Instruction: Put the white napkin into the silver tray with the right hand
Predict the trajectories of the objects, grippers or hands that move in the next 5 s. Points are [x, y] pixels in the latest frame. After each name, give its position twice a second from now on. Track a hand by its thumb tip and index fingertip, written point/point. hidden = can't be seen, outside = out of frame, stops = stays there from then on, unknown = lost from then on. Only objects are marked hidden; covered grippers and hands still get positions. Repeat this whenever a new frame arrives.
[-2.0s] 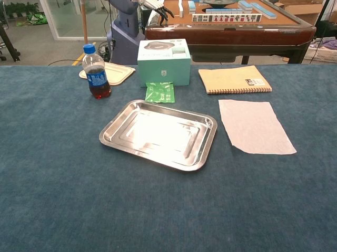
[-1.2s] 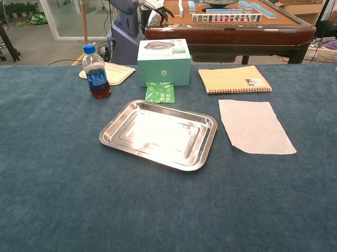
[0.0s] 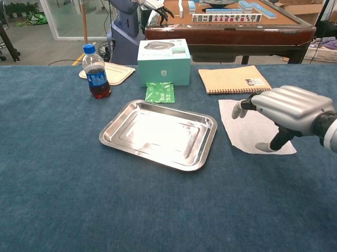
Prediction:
white napkin: [255, 127] [255, 127] [255, 127] [255, 127] [256, 127] [258, 123] [261, 115] [251, 81] [177, 90] [155, 121] [163, 123]
right robot hand: [256, 145]/[234, 117] [239, 151]/[220, 123] [231, 152]/[213, 126] [236, 148]/[220, 121] [241, 142]/[237, 130] [245, 134]/[243, 129] [250, 123]/[249, 121] [242, 64]/[240, 63] [181, 62]/[179, 62] [171, 113]/[169, 113] [190, 109]/[187, 108]

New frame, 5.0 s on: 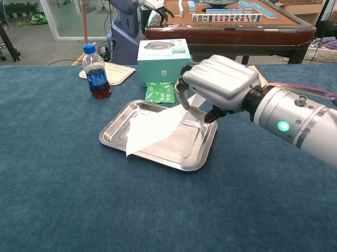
white napkin: [163, 123] [160, 130] [156, 134] [157, 136] [157, 135] [157, 136] [157, 136] [157, 134] [158, 132] stops
right robot hand: [190, 109]/[187, 108] [188, 122]/[186, 121] [185, 134]/[175, 127] [188, 120]/[166, 104] [185, 106]/[156, 98] [173, 123]/[144, 121] [163, 139]/[137, 138] [160, 144]/[136, 143] [161, 140]/[138, 138] [160, 135]/[139, 133] [151, 144]/[127, 142]

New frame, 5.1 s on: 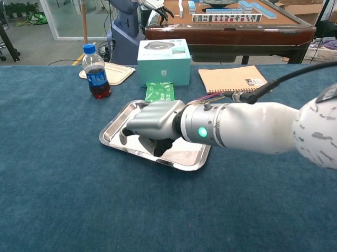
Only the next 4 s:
right robot hand: [148, 146]/[124, 144] [149, 146]/[126, 145] [147, 147]/[126, 145] [146, 143]/[125, 141] [164, 139]/[139, 136] [207, 148]/[176, 144] [213, 156]/[182, 152] [211, 160]/[179, 155] [221, 137]/[186, 127]

